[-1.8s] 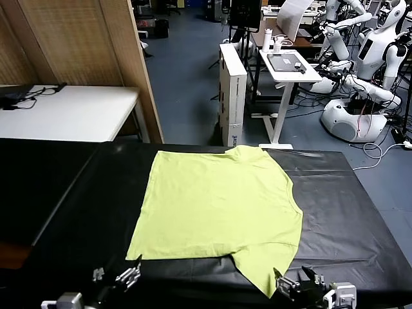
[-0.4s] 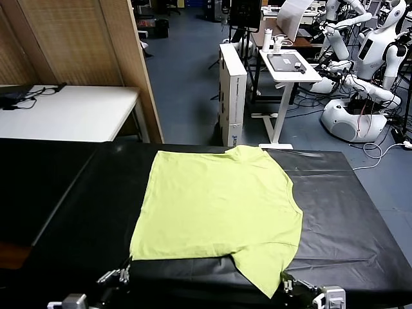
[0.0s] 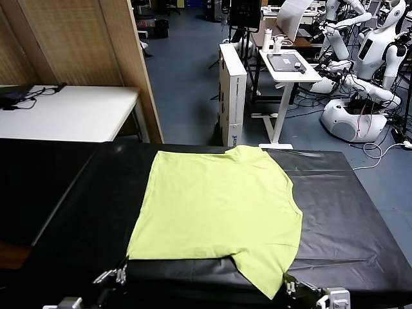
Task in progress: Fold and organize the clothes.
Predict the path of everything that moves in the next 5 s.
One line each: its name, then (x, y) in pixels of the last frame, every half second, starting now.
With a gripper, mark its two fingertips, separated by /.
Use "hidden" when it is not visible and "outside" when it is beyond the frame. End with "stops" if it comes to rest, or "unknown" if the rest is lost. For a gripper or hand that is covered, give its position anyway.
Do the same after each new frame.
lime green T-shirt: (219, 210) (217, 225) (217, 214) (218, 205) (220, 200) stops
robot's left gripper: (126, 259)/(128, 259) (113, 262)/(115, 262) (117, 234)/(120, 233) (129, 217)/(131, 217) (138, 208)/(141, 208) (141, 199)/(143, 199) (134, 198)/(147, 200) (129, 213)/(154, 215) (130, 223)/(155, 224) (132, 224)/(152, 225) (140, 222)/(142, 222)
robot's right gripper: (291, 280)/(288, 280) (288, 280)/(285, 280) (285, 236)/(283, 236) (290, 216)/(288, 216) (290, 203)/(288, 203) (287, 201)/(284, 201) (296, 203)/(274, 205) (303, 225)/(278, 229) (305, 236)/(279, 241) (299, 237)/(282, 240) (295, 242)/(292, 243)

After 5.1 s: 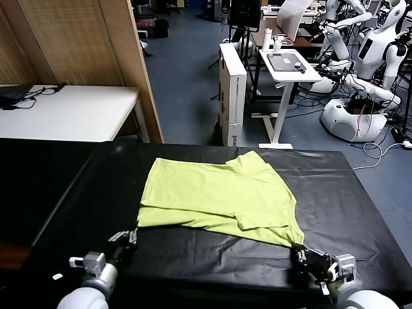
lime green T-shirt: (220, 198) (218, 203) (214, 216) (214, 219) stops
robot's left gripper: (137, 221)/(139, 221) (126, 225)/(129, 226) (121, 249)/(124, 249) (106, 254)/(126, 256) (97, 227)/(125, 229) (122, 194)/(144, 194) (133, 184)/(153, 184) (134, 171)/(154, 171) (137, 165)/(157, 166) (138, 170)/(157, 170) (144, 170)/(153, 170)
robot's right gripper: (297, 244)/(295, 244) (301, 248)/(299, 249) (301, 261)/(298, 262) (309, 257)/(282, 267) (307, 207)/(282, 214) (291, 176)/(268, 181) (278, 165)/(257, 169) (273, 166)/(253, 168) (270, 166)/(250, 169) (272, 168)/(251, 171) (266, 170)/(254, 171)

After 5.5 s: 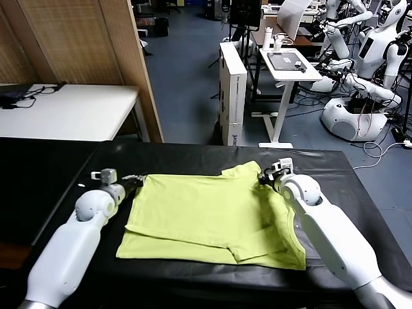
lime green T-shirt: (213, 220) (212, 221) (212, 226) (212, 233) stops
robot's left gripper: (146, 171)/(149, 171) (141, 170)/(144, 170) (135, 187)/(139, 187) (132, 206)/(136, 207) (125, 224)/(129, 224) (108, 239)/(129, 241) (103, 211)/(128, 210) (122, 201)/(144, 200) (128, 203)/(150, 202) (137, 204)/(149, 204) (136, 205)/(138, 205)
robot's right gripper: (260, 170)/(259, 170) (264, 168)/(262, 168) (273, 183)/(271, 183) (278, 210)/(276, 210) (276, 224)/(274, 225) (283, 212)/(266, 219) (296, 199)/(272, 203) (299, 204)/(276, 204) (299, 206)/(275, 206) (287, 206)/(284, 206) (288, 205)/(286, 205)

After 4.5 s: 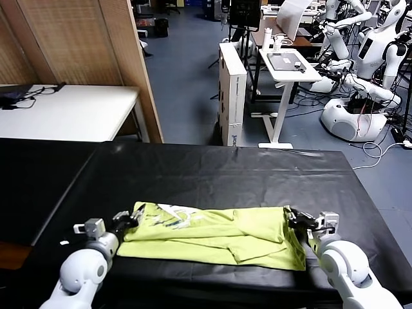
lime green T-shirt: (212, 236) (212, 233) (211, 233) (211, 233) (212, 233) (213, 233) (216, 232) (212, 232) (182, 229) (172, 228) (182, 229)
robot's left gripper: (137, 204)/(149, 204) (136, 205)/(138, 205) (118, 207)/(138, 206) (119, 228)/(139, 226) (123, 233)/(143, 231) (133, 236)/(151, 234) (136, 238)/(152, 235) (143, 237)/(145, 236) (111, 218)/(114, 218) (94, 207)/(98, 207) (173, 221)/(175, 221)
robot's right gripper: (287, 206)/(284, 206) (288, 205)/(286, 205) (300, 193)/(279, 194) (305, 184)/(281, 190) (302, 188)/(278, 195) (299, 189)/(274, 196) (298, 189)/(273, 197) (296, 189)/(271, 197) (294, 190)/(270, 197) (296, 193)/(271, 199) (307, 203)/(280, 208)

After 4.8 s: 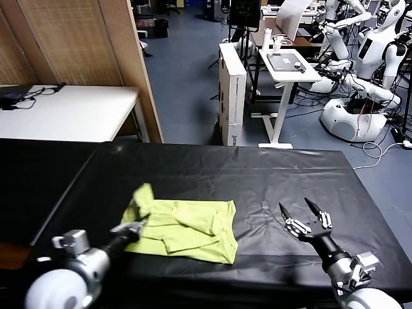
lime green T-shirt: (180, 229) (185, 229) (190, 230) (193, 230) stops
robot's left gripper: (146, 215)/(148, 215) (200, 221)/(203, 221) (215, 222)/(217, 222) (218, 223)/(226, 224) (186, 205)/(208, 206) (158, 205)/(181, 206) (157, 209)/(181, 210) (157, 210)/(181, 211) (156, 208)/(180, 210) (152, 207)/(176, 207) (149, 222)/(171, 219)
robot's right gripper: (305, 198)/(279, 203) (306, 206)/(280, 210) (304, 209)/(278, 213) (300, 209)/(274, 214) (270, 218)/(246, 231) (236, 232)/(217, 256) (226, 240)/(210, 261) (221, 248)/(219, 250) (231, 253)/(229, 255) (261, 223)/(241, 236) (285, 204)/(260, 213)

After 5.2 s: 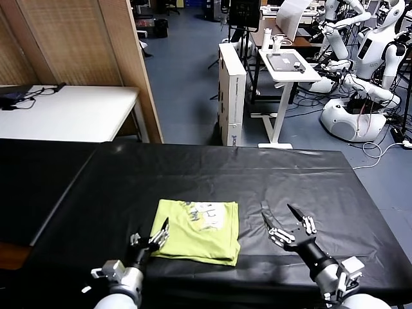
lime green T-shirt: (196, 232) (186, 230) (170, 226) (127, 208) (158, 217) (163, 219) (171, 220) (185, 219) (198, 218) (203, 218) (203, 218)
robot's left gripper: (148, 223)/(170, 220) (163, 223)/(166, 222) (128, 210)/(130, 210) (95, 185)/(98, 185) (202, 221)/(205, 221) (182, 199)/(207, 205) (167, 199)/(193, 205) (156, 196)/(183, 200) (144, 197)/(171, 199) (135, 205)/(162, 206) (109, 228)/(138, 231)
robot's right gripper: (286, 203)/(261, 212) (285, 205)/(259, 214) (284, 207)/(258, 215) (282, 211)/(256, 219) (274, 214)/(249, 222) (244, 229)/(223, 229) (215, 232)/(195, 231) (206, 231)/(203, 231) (236, 212)/(234, 213) (270, 201)/(248, 206) (317, 189)/(286, 195)

